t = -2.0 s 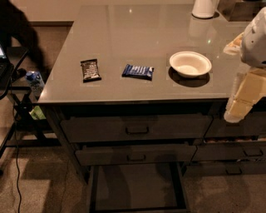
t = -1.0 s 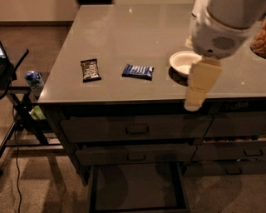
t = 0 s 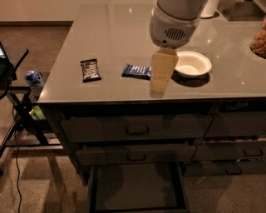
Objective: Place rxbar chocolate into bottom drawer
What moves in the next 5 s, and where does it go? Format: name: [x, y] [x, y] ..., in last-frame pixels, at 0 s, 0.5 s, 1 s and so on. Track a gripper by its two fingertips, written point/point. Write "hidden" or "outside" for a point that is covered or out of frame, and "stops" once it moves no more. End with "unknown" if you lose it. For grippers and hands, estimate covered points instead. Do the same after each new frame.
robot gripper: [157, 96]/[157, 37] [142, 85]/[143, 32] [134, 81]/[136, 32] [129, 79]/[132, 33] [123, 76]/[126, 33] [118, 72]/[121, 33] [109, 71]/[111, 33] [104, 71]/[106, 34] [98, 70]/[100, 35] [100, 72]/[102, 38] [99, 74]/[101, 42]

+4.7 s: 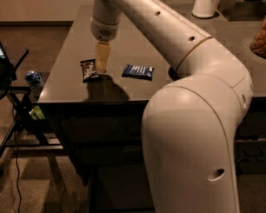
robot gripper: [101, 72]/[103, 40] [99, 74]/[101, 43] [97, 76]/[99, 46] [95, 78]/[97, 49] [94, 79]/[96, 50] [93, 82]/[95, 53] [91, 84]/[93, 56] [91, 84]/[93, 57] [90, 83]/[91, 60] [89, 82]/[91, 63] [89, 81]/[90, 65]

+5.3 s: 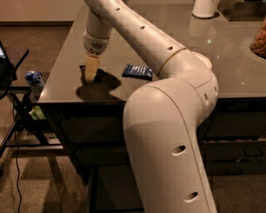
black chocolate rxbar: [90, 73] [90, 73] [90, 73] [92, 80] [94, 86] [97, 92] [102, 102] [106, 113] [109, 124] [117, 141] [123, 154]
robot gripper: [89, 81]/[90, 66] [88, 82]/[90, 66] [89, 83]/[90, 66] [90, 90]/[92, 72] [92, 97]/[94, 78] [94, 104]/[96, 83] [97, 115]/[101, 94] [100, 124]/[104, 105] [104, 133]/[108, 116] [111, 148]/[115, 133] [117, 160]/[121, 146]

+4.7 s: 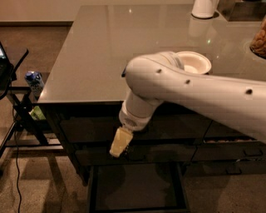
black chocolate rxbar: [120, 148] [125, 157] [128, 166] [134, 176] [137, 181] [139, 184] [143, 189] [144, 193] stops
robot gripper: [114, 155]/[118, 140] [118, 163]/[123, 150] [122, 169]/[126, 158] [127, 179]/[133, 170] [130, 183]/[135, 176] [132, 186]/[137, 180] [135, 192]/[140, 186] [135, 195]/[141, 190] [135, 196]/[141, 191] [137, 193]/[142, 190] [137, 193]/[142, 191]

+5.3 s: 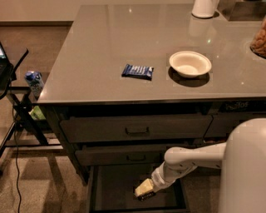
black chocolate rxbar: [145, 193] [144, 194] [143, 196] [140, 197] [136, 200] [135, 200] [135, 200] [134, 198] [133, 197] stops
robot gripper: [137, 194]/[142, 192] [136, 195]/[141, 194] [135, 196]/[140, 196] [133, 197]/[138, 198] [128, 199]/[133, 201] [128, 199]/[133, 201] [128, 199]/[133, 201] [127, 196]/[132, 199] [126, 195]/[130, 198] stops

